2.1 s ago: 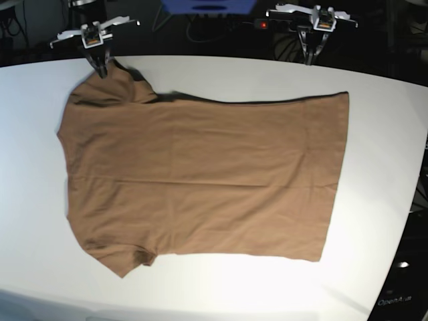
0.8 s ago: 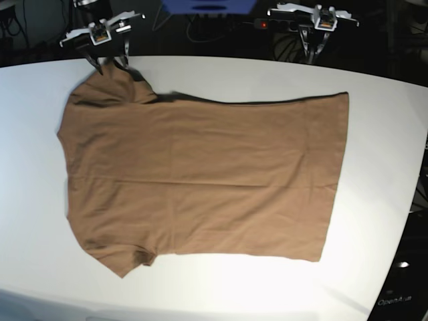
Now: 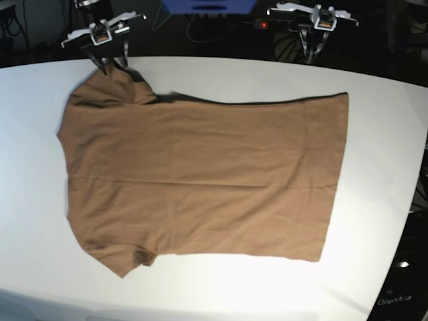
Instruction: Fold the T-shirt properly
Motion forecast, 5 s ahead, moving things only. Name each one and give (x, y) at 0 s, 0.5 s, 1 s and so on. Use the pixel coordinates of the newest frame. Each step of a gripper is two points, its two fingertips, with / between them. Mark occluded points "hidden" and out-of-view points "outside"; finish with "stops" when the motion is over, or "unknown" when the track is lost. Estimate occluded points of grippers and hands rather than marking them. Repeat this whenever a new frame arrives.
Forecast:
robot's left gripper: (303, 59)/(302, 59) (303, 59)/(302, 59) (304, 58)/(303, 58) (330, 80)/(329, 80) (345, 88)/(321, 87) (363, 96)/(342, 98) (356, 93)/(336, 95) (354, 97)/(334, 99) (340, 105)/(333, 106) (336, 105)/(335, 105) (338, 106)/(336, 106)
robot's right gripper: (119, 67)/(102, 72) (119, 67)/(103, 71) (111, 68)/(110, 69) (111, 68)/(110, 69) (111, 68)/(110, 69) (110, 69)/(109, 70) (110, 71)/(108, 72) (109, 73)/(108, 73) (109, 73)/(108, 73) (109, 73)/(108, 74) (104, 84)/(102, 84)

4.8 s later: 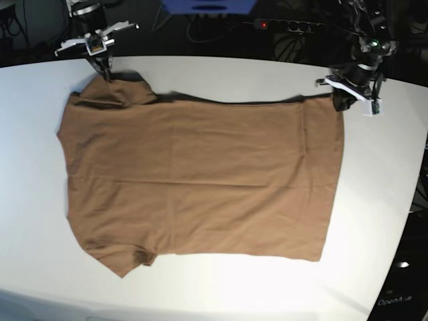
brown T-shirt: (195, 175) (195, 175) (195, 176) (195, 182) (195, 189) (194, 196) (193, 199) stops
robot's left gripper: (338, 105)/(336, 105) (338, 107)/(336, 107) (341, 122)/(339, 122) (340, 139)/(339, 139) (344, 162)/(342, 162) (345, 179)/(344, 179) (349, 188)/(347, 188) (337, 194)/(336, 194) (340, 195)/(339, 196) (336, 190)/(335, 191) (348, 192)/(323, 194)
robot's right gripper: (106, 77)/(105, 78) (102, 90)/(101, 90) (96, 113)/(95, 113) (94, 137)/(93, 137) (87, 170)/(86, 170) (89, 191)/(88, 191) stops

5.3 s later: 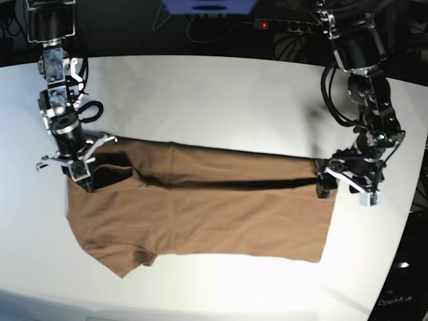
robot's left gripper: (349, 190)/(320, 192) (344, 189)/(315, 191) (344, 188)/(315, 190) (344, 189)/(315, 191) (348, 203)/(319, 205) (311, 178)/(311, 178) (310, 180)/(309, 180) (312, 181)/(310, 181) (308, 204)/(307, 204) (325, 190)/(324, 190) (336, 208)/(334, 208)
robot's right gripper: (87, 189)/(86, 190) (89, 183)/(88, 183) (103, 181)/(89, 186) (109, 183)/(92, 192) (106, 197)/(89, 206) (106, 191)/(89, 200) (106, 187)/(89, 196) (107, 185)/(90, 195) (105, 183)/(88, 192) (99, 200)/(81, 209) (100, 222)/(82, 229)

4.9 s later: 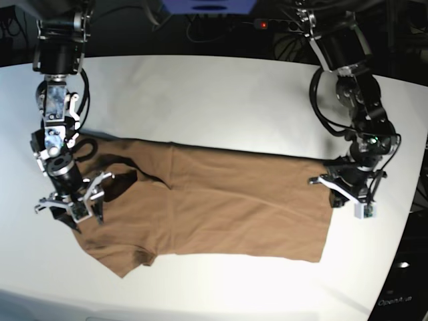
robot's left gripper: (334, 202)/(332, 202) (336, 219)/(335, 219) (330, 201)/(329, 201) (331, 196)/(329, 196) (331, 197)/(330, 196) (330, 190)/(329, 190) (334, 216)/(333, 216) (325, 257)/(324, 257) (307, 250)/(305, 250) (280, 217)/(279, 217) (284, 213)/(283, 212)
robot's right gripper: (97, 223)/(79, 230) (89, 213)/(71, 220) (87, 174)/(79, 177) (100, 159)/(99, 159) (118, 162)/(117, 163) (127, 199)/(126, 200) (102, 225)/(101, 226) (114, 232)/(113, 233) (109, 232)/(108, 233) (103, 207)/(102, 207) (103, 202)/(103, 202)

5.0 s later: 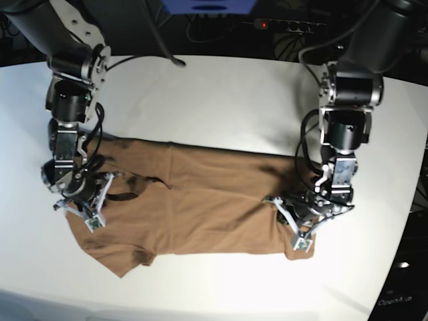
brown T-shirt: (189, 201) (189, 198) (192, 186) (192, 175) (190, 170) (190, 164) (191, 158) (190, 156) (190, 155) (190, 155) (191, 152)
robot's left gripper: (284, 213)/(283, 212) (294, 207)/(292, 207) (300, 188)/(299, 188) (303, 182)/(302, 182) (301, 175)/(299, 175) (296, 164)/(294, 163) (297, 163)/(296, 162) (297, 163)/(296, 163) (297, 163)/(296, 163) (297, 163)/(296, 162) (301, 160)/(299, 159)
robot's right gripper: (103, 201)/(103, 201) (102, 194)/(101, 194) (99, 184)/(99, 185) (95, 169)/(94, 169) (87, 158)/(86, 159) (91, 151)/(90, 151) (91, 149)/(90, 150) (90, 146)/(90, 146) (89, 153)/(89, 153) (81, 167)/(80, 167) (89, 190)/(68, 201)

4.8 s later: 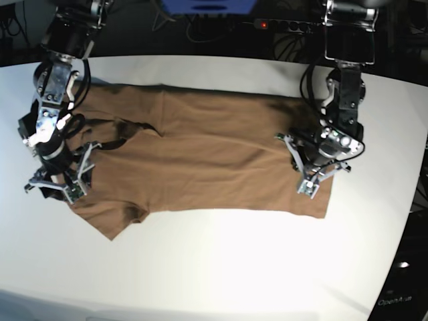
brown T-shirt: (191, 152) (192, 151) (193, 150) (193, 150) (193, 150) (192, 150) (192, 150) (194, 152) (198, 154) stops
robot's left gripper: (298, 162)/(297, 161) (302, 162)/(301, 161) (310, 182)/(309, 181) (360, 207)/(337, 201) (354, 212)/(330, 207) (336, 213)/(313, 207) (333, 215)/(311, 208) (334, 216)/(312, 210) (325, 213)/(314, 210) (325, 211)/(319, 210) (324, 209)/(320, 208)
robot's right gripper: (85, 189)/(66, 199) (91, 189)/(70, 200) (91, 184)/(70, 195) (91, 179)/(71, 191) (92, 175)/(71, 187) (92, 175)/(71, 186) (91, 174)/(70, 185) (91, 174)/(70, 185) (91, 174)/(70, 185) (90, 174)/(70, 186) (83, 232)/(63, 242)

